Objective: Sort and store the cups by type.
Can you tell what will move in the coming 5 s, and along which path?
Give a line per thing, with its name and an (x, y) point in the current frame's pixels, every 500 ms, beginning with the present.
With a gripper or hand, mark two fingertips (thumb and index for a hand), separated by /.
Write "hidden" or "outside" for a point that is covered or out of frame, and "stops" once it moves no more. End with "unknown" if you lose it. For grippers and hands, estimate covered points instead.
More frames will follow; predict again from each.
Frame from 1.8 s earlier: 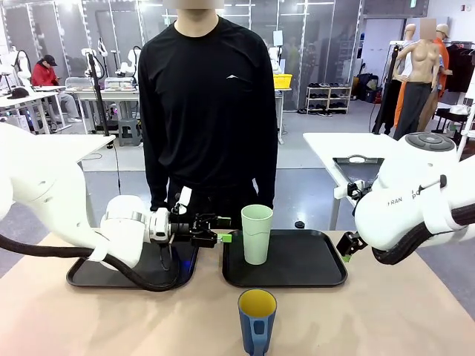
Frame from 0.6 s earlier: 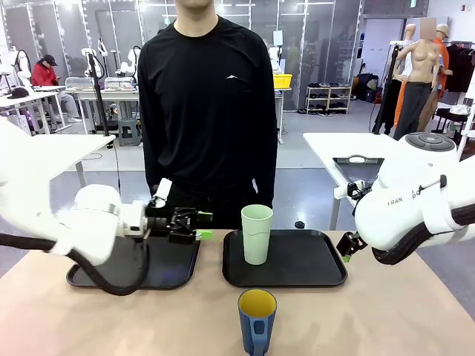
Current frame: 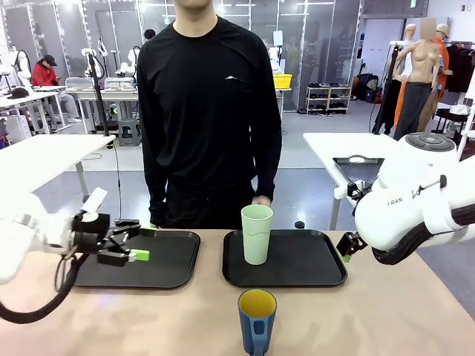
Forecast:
hand on the right: (253, 215)/(259, 225) (243, 152)/(254, 170) (235, 161)/(251, 193) (228, 180)/(244, 219) (227, 181)/(243, 220) (230, 187)/(246, 226) stops
robot's left gripper: (150, 253)/(156, 231) (113, 264)/(125, 241) (94, 272)/(102, 248) (83, 276)/(89, 250) stops
robot's right gripper: (377, 248)/(347, 257) (377, 248)/(347, 257) (377, 248)/(347, 257) (377, 248)/(347, 257) (377, 248)/(347, 257) (377, 248)/(347, 257) (385, 251)/(357, 264) (401, 245)/(377, 262) (388, 246)/(372, 267) (389, 246)/(373, 267) (388, 249)/(375, 271)

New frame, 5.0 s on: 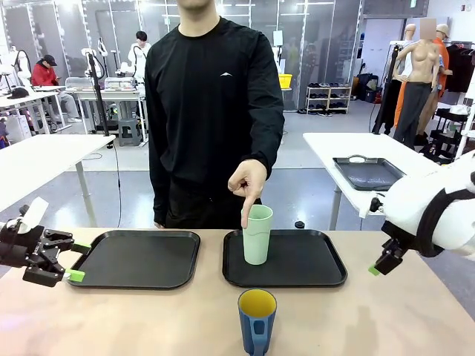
robot's right gripper: (388, 249)/(375, 271) (377, 251)/(372, 278) (370, 265)/(373, 295) (359, 269)/(367, 298) (352, 271)/(364, 300) (352, 271)/(364, 301) (332, 281)/(349, 313) (299, 297)/(317, 331) (279, 296)/(293, 330) (266, 305)/(281, 340) (256, 311)/(270, 347)

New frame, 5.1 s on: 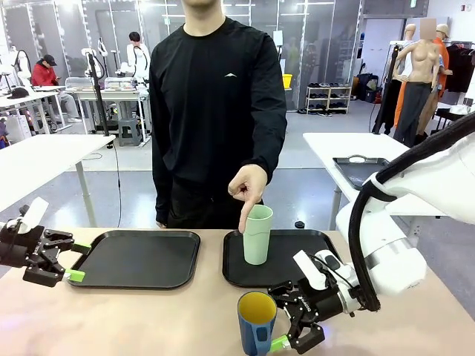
blue mug with yellow interior: (257, 323) (256, 322) (255, 321) (254, 320) (243, 308) (211, 296) (171, 278) (149, 246) (151, 248) (147, 243) (134, 244)
hand on the right: (231, 194)/(241, 232) (231, 194)/(241, 233) (231, 194)/(243, 233) (232, 194)/(243, 233) (246, 157)/(253, 181) (263, 183)/(267, 193) outside outside outside outside (269, 228)/(272, 235)
robot's right gripper: (254, 313)/(268, 349) (245, 311)/(257, 347) (238, 313)/(249, 348) (236, 313)/(244, 341) (229, 296)/(233, 322) (197, 291)/(195, 318) (160, 267)/(153, 293) (142, 236)/(132, 258) (142, 238)/(133, 259) (139, 231)/(128, 250) (130, 233)/(118, 250)

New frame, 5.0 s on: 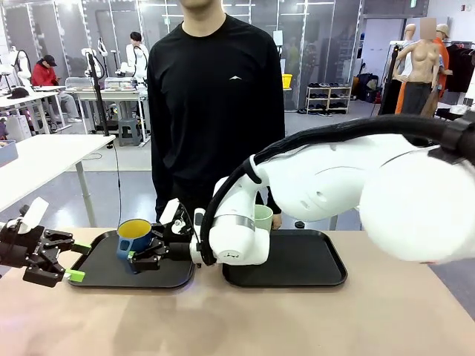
blue mug with yellow interior: (134, 244) (136, 245) (139, 246) (140, 247) (141, 249) (144, 249) stops
robot's right gripper: (130, 233)/(118, 250) (134, 228)/(121, 243) (139, 233)/(125, 248) (143, 234)/(127, 252) (144, 234)/(127, 253) (148, 232)/(131, 251) (157, 234)/(139, 253) (169, 236)/(152, 255) (181, 238)/(165, 257) stops

